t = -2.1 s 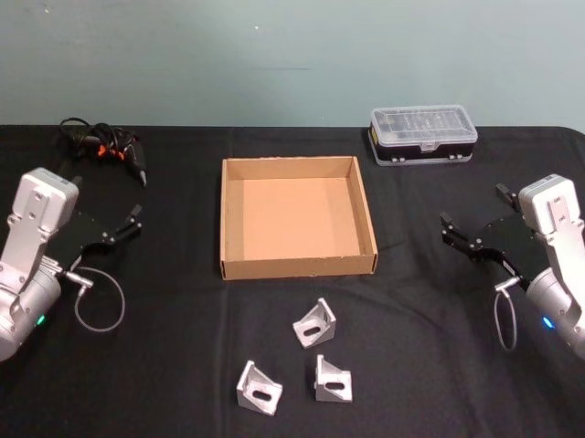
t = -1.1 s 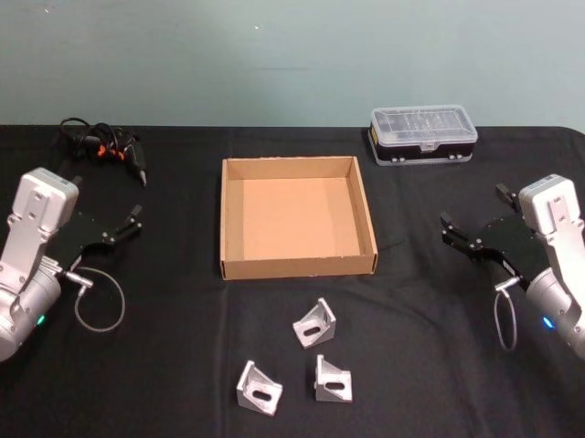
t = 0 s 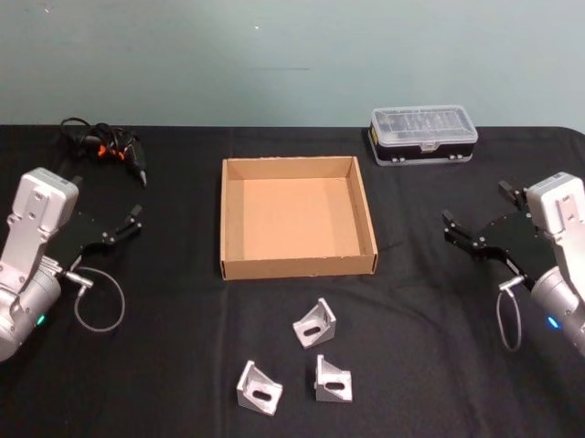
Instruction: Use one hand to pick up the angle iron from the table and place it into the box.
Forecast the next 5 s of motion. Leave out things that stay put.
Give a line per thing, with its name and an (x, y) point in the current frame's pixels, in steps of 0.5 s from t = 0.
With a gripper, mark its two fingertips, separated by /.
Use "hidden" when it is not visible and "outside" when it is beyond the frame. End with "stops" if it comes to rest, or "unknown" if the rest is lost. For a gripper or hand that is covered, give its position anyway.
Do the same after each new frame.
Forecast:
silver angle bracket: (333, 381) (333, 381) (333, 381) (333, 381) (333, 381) (333, 381) (333, 381) (333, 381) (333, 381) (332, 377) (333, 344)
robot's right gripper: (449, 215)/(502, 187) (432, 224)/(482, 186) (394, 306)/(422, 251) (372, 381)/(387, 321) (355, 413)/(365, 352) (338, 416)/(345, 356) (326, 410)/(332, 351) (313, 408)/(319, 349) (309, 409)/(314, 356) (308, 394)/(311, 365) (306, 365)/(310, 336)

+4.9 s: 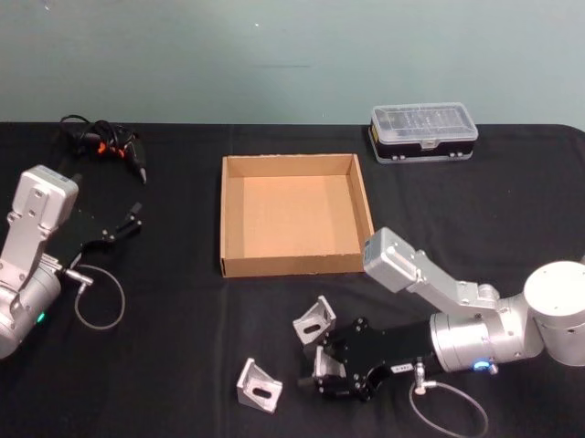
silver angle bracket: (330, 370) (348, 247) (374, 180) (350, 192) (326, 204) (327, 219) (330, 233) stops
robot's right gripper: (306, 384)/(310, 356) (323, 236)/(337, 211) (350, 176)/(370, 159) (318, 192)/(336, 177) (303, 208)/(320, 194) (306, 221)/(323, 207) (305, 223)/(329, 205) (311, 217)/(350, 187) (328, 207)/(371, 174) (321, 251)/(367, 219) (319, 305)/(363, 278)

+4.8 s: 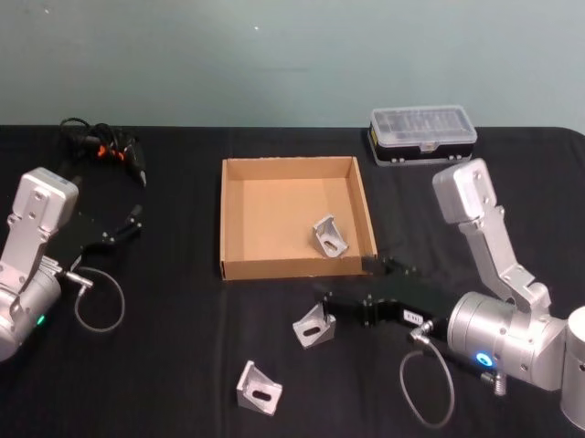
silver angle bracket: (315, 324) (315, 324) (315, 324) (315, 324) (315, 324) (316, 318) (317, 287) (319, 255) (297, 244) (276, 232) (272, 224)
robot's right gripper: (320, 292)/(365, 264) (313, 307)/(357, 281) (302, 319)/(344, 293) (299, 322)/(340, 296) (301, 325)/(335, 302) (312, 319)/(327, 308) (318, 315)/(323, 312) (323, 242)/(328, 239) (305, 183)/(311, 179) (270, 208)/(275, 204) (274, 214)/(279, 210)

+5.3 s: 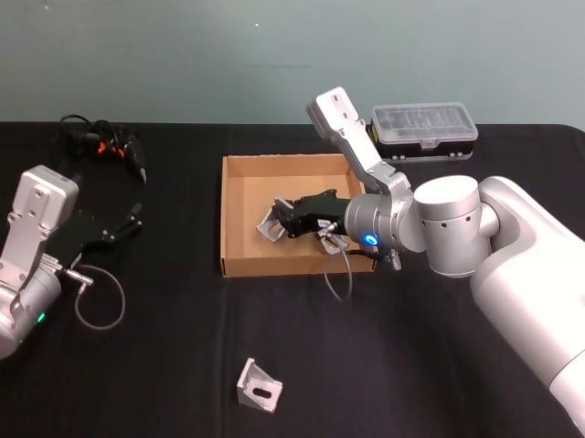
silver angle bracket: (277, 221) (278, 230) (279, 238) stops
robot's right gripper: (278, 213)/(283, 209) (282, 218)/(287, 214) (273, 220)/(295, 204) (281, 207)/(320, 176) (308, 237)/(347, 199) (315, 304)/(349, 257) (287, 404)/(307, 343) (270, 428)/(288, 366) (256, 413)/(274, 353) (238, 416)/(256, 355) (233, 411)/(251, 353)

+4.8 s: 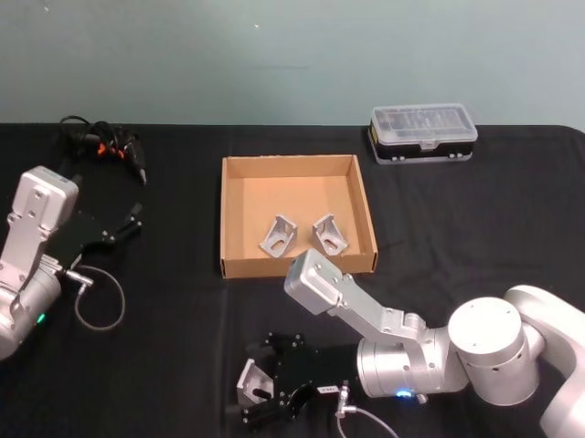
silver angle bracket: (259, 390) (259, 390) (264, 373) (290, 319) (331, 238) (340, 202) (333, 188) (325, 189) (317, 191) (312, 192) (312, 192)
robot's right gripper: (233, 414)/(251, 353) (234, 402)/(248, 360) (235, 394)/(244, 367) (264, 326)/(276, 301) (312, 237)/(328, 219) (320, 202)/(338, 187) (312, 186)/(330, 173) (312, 181)/(329, 170) (310, 183)/(334, 168) (314, 178)/(356, 152) (358, 183)/(405, 152)

